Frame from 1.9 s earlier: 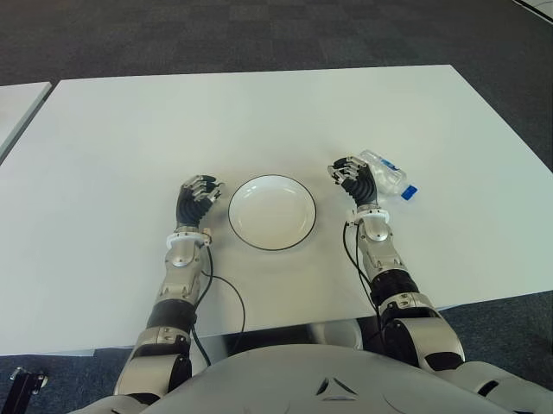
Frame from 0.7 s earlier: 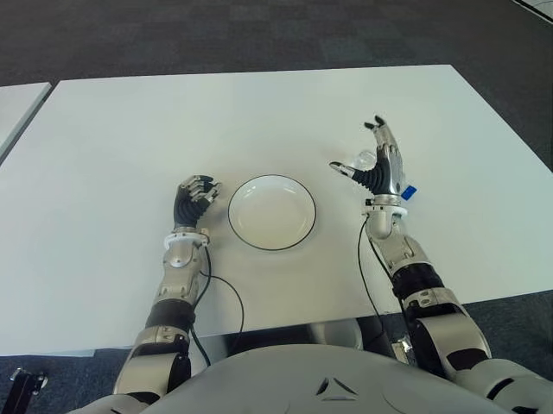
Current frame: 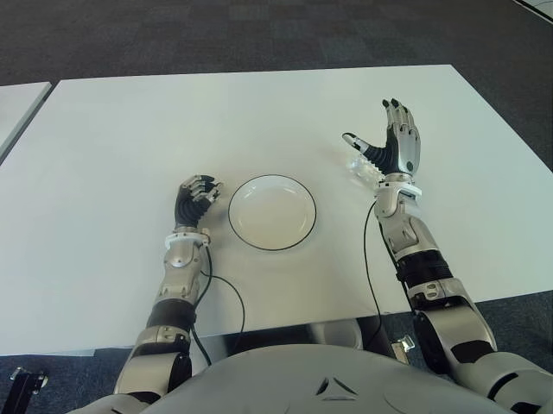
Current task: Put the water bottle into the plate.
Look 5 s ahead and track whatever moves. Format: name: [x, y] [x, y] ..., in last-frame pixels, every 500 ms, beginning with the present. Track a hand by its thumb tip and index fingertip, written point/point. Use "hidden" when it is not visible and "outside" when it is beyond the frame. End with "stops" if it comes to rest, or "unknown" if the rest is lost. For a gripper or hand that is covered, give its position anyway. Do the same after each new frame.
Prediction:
clear water bottle with blue cap: [381, 176] [384, 174] [386, 172] [385, 172] [380, 172] [380, 173] [381, 173] [380, 171] [376, 168] [354, 148] [325, 132]
right robot hand: [343, 135]/[384, 101] [345, 145]/[381, 124] [347, 155]/[379, 146] [347, 161]/[379, 150] [344, 171]/[378, 153] [346, 176]/[380, 153] [351, 179]/[384, 151] [350, 175]/[385, 149] [347, 172]/[382, 148] [324, 153]/[358, 125] [294, 141]/[325, 106]

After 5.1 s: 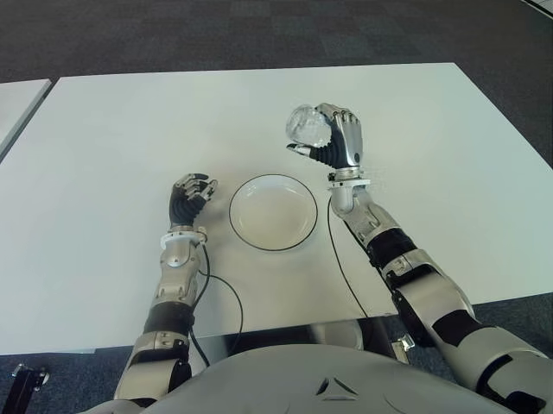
clear water bottle with blue cap: [317, 135] [291, 152] [281, 179] [282, 184] [284, 187] [287, 184] [288, 182] [290, 182] [286, 193] [283, 203] [278, 210]
left robot hand: [215, 180]/[206, 184] [217, 181]/[208, 184] [218, 179]/[211, 182] [220, 177]/[212, 179] stops
right robot hand: [287, 147]/[315, 109] [267, 169]/[282, 125] [267, 200]/[266, 157] [270, 207]/[268, 164] [273, 213]/[269, 168] [275, 211]/[272, 163] [276, 211]/[274, 160] [278, 211]/[275, 159] [276, 220]/[265, 168] [275, 230]/[255, 177] [268, 230]/[249, 181]

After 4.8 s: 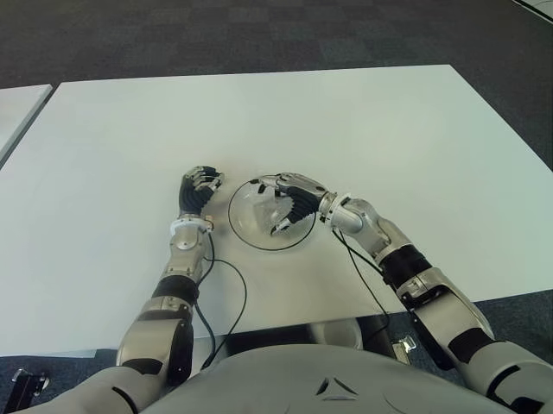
right robot hand: [271, 232]/[250, 181] [263, 228]/[247, 180] [256, 223]/[245, 177] [257, 213]/[249, 162] [269, 197]/[268, 142] [292, 179]/[304, 123] [307, 174]/[328, 124] [314, 181]/[334, 145] [317, 189]/[334, 165] [319, 186]/[334, 170] [321, 173]/[334, 167]

